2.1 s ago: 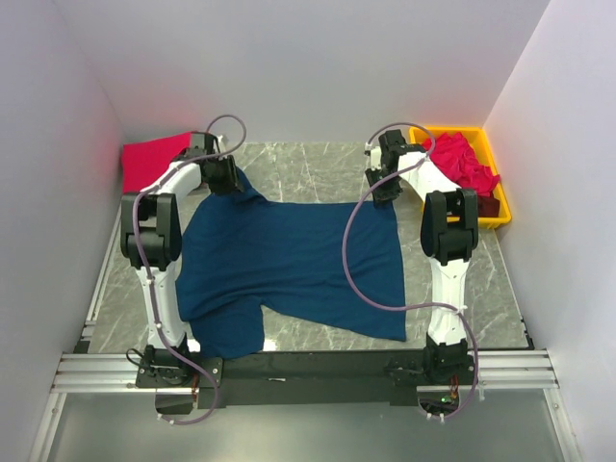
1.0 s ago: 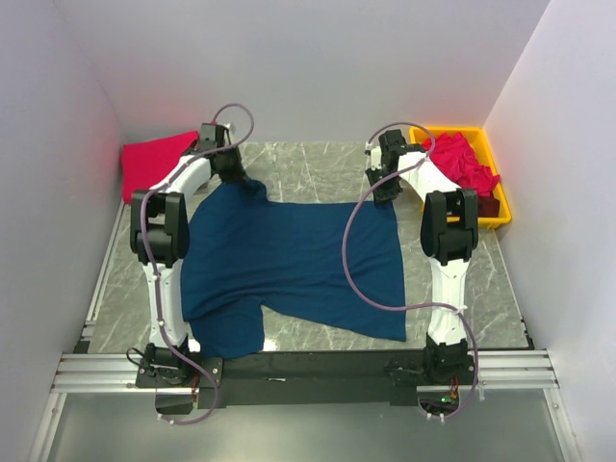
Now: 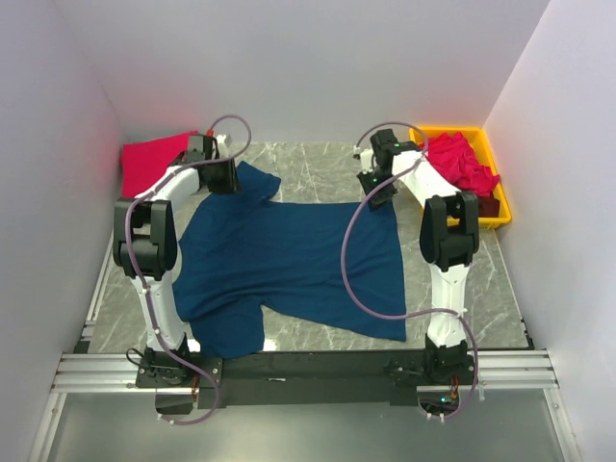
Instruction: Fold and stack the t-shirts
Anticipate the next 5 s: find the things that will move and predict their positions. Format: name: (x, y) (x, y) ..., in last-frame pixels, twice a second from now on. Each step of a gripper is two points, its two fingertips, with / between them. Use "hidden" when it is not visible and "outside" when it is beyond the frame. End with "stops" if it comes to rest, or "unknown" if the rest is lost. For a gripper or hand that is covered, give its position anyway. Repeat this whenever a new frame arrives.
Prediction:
dark blue t-shirt: (283, 261) (283, 261) (286, 250) (286, 242) stops
robot's left gripper: (235, 192)/(242, 191) (231, 204)/(236, 204) (234, 187)/(239, 186) (234, 174)/(243, 171) (212, 156)/(238, 155) (195, 194)/(215, 216) (202, 305)/(201, 332) (223, 323)/(216, 345) (220, 331)/(215, 353) (217, 330)/(214, 348) (217, 339)/(217, 339)
robot's right gripper: (371, 211)/(374, 210) (377, 214)/(379, 213) (380, 196)/(382, 195) (381, 178)/(383, 177) (368, 160)/(387, 145) (377, 206)/(395, 185) (406, 294)/(411, 282) (404, 287)/(410, 276) (408, 279)/(414, 268) (411, 278)/(417, 268) (412, 282)/(418, 272)

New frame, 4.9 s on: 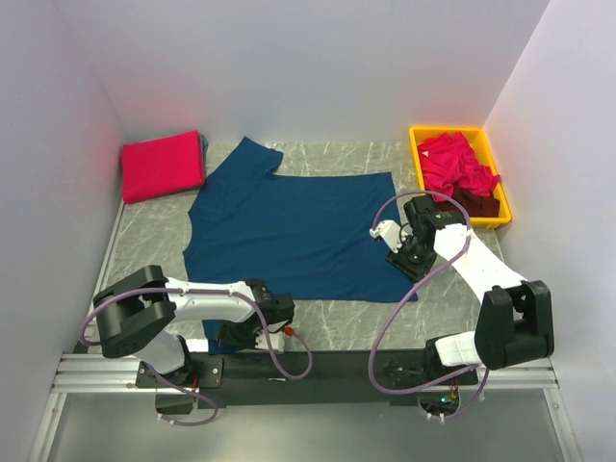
dark blue t-shirt: (286, 242) (287, 241) (287, 239) (288, 238) (289, 233) (291, 224) (292, 218) stops
robot's left gripper: (216, 339)/(216, 339) (228, 322)/(228, 322) (223, 322)/(223, 322) (219, 314)/(219, 314) (220, 294)/(220, 294) (207, 257)/(207, 257) (204, 227)/(204, 227) (213, 209)/(213, 209) (216, 201)/(216, 201) (217, 201)/(217, 201) (217, 184)/(225, 198)
robot's right gripper: (412, 282)/(418, 272) (409, 289)/(416, 276) (406, 303)/(411, 290) (408, 295)/(408, 295) (411, 277)/(411, 277) (415, 261)/(415, 261) (409, 235)/(409, 235) (404, 228)/(404, 228) (404, 227)/(404, 227) (403, 224)/(403, 224) (400, 225)/(410, 213)

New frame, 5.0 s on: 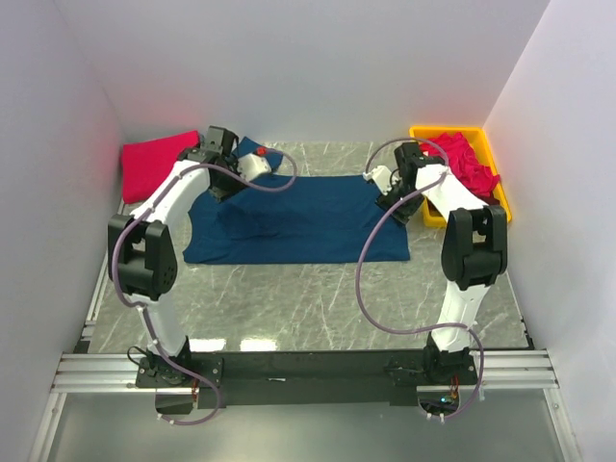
dark blue t-shirt: (293, 216) (293, 216) (293, 216) (293, 216) (293, 216) (293, 216) (295, 224) (297, 235) stops
robot's left gripper: (220, 188)/(225, 198) (171, 227)/(186, 233) (188, 251)/(202, 255) (189, 249)/(202, 254) (190, 250)/(202, 254) (197, 251)/(197, 252) (191, 270)/(191, 270) (184, 266)/(194, 269) (228, 254)/(237, 260) (234, 258)/(242, 264) (235, 263)/(237, 264)
robot's right gripper: (400, 226)/(408, 215) (402, 246)/(415, 241) (402, 255)/(414, 252) (399, 257)/(408, 256) (400, 258)/(407, 258) (405, 256)/(405, 256) (417, 265)/(417, 265) (413, 272)/(423, 270) (410, 248)/(414, 248) (408, 253)/(411, 253) (408, 254)/(411, 254)

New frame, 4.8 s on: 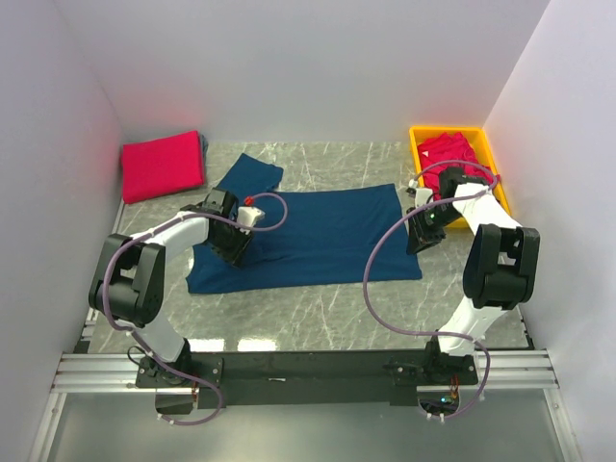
dark blue t-shirt: (297, 235) (297, 235) (297, 235) (297, 235) (297, 235) (295, 239) (290, 247) stops
robot's left gripper: (233, 261)/(239, 265) (237, 255)/(237, 255) (252, 229)/(252, 229) (270, 220)/(275, 224) (251, 218)/(262, 226) (212, 265)/(222, 269) (203, 277)/(212, 282) (203, 202)/(220, 210) (208, 194)/(225, 198) (207, 195)/(224, 199) (205, 198)/(223, 202)
robot's right gripper: (408, 253)/(411, 253) (407, 255)/(411, 255) (407, 259)/(410, 259) (406, 261)/(410, 260) (400, 263)/(404, 263) (388, 268)/(390, 267) (384, 285)/(388, 284) (381, 212)/(390, 209) (379, 198)/(389, 196) stops

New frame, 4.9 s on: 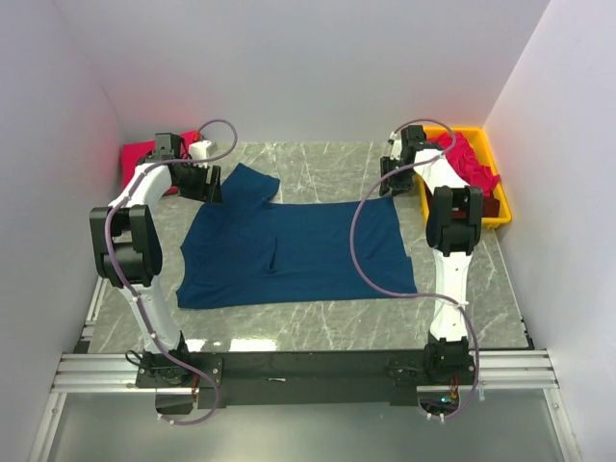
dark blue t-shirt: (290, 248) (290, 248) (290, 248) (290, 248) (290, 248) (290, 248) (290, 248) (290, 249) (290, 250) (290, 254) (291, 261)
robot's left gripper: (205, 198)/(223, 202) (205, 198)/(223, 202) (204, 201)/(222, 204) (204, 203)/(222, 206) (205, 196)/(218, 199) (211, 196)/(222, 198) (220, 194)/(220, 194) (207, 190)/(207, 190) (201, 191)/(201, 191) (194, 206)/(194, 206) (194, 225)/(194, 225)
robot's right gripper: (380, 195)/(392, 196) (385, 198)/(394, 198) (386, 200)/(393, 200) (389, 202)/(389, 202) (388, 202)/(388, 202) (387, 202)/(387, 202) (385, 202)/(385, 202) (388, 195)/(388, 195) (393, 198)/(393, 198) (399, 206)/(399, 206) (403, 219)/(403, 219)

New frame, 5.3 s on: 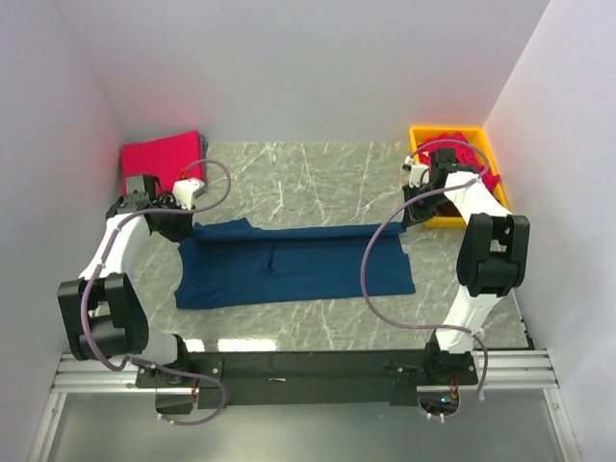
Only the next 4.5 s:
robot's left gripper: (193, 234)/(193, 234) (197, 259)/(198, 259) (183, 232)/(194, 238) (186, 222)/(199, 223) (190, 226)/(202, 227) (196, 227)/(205, 227) (197, 228)/(206, 228) (198, 228)/(206, 228) (201, 227)/(205, 227) (203, 218)/(203, 218)
robot's right gripper: (404, 226)/(404, 226) (403, 234)/(403, 234) (403, 226)/(411, 225) (373, 228)/(379, 227) (327, 205)/(335, 204) (266, 202)/(273, 204) (243, 215)/(250, 217) (239, 220)/(247, 222) (239, 224)/(241, 224) (244, 225)/(244, 225)

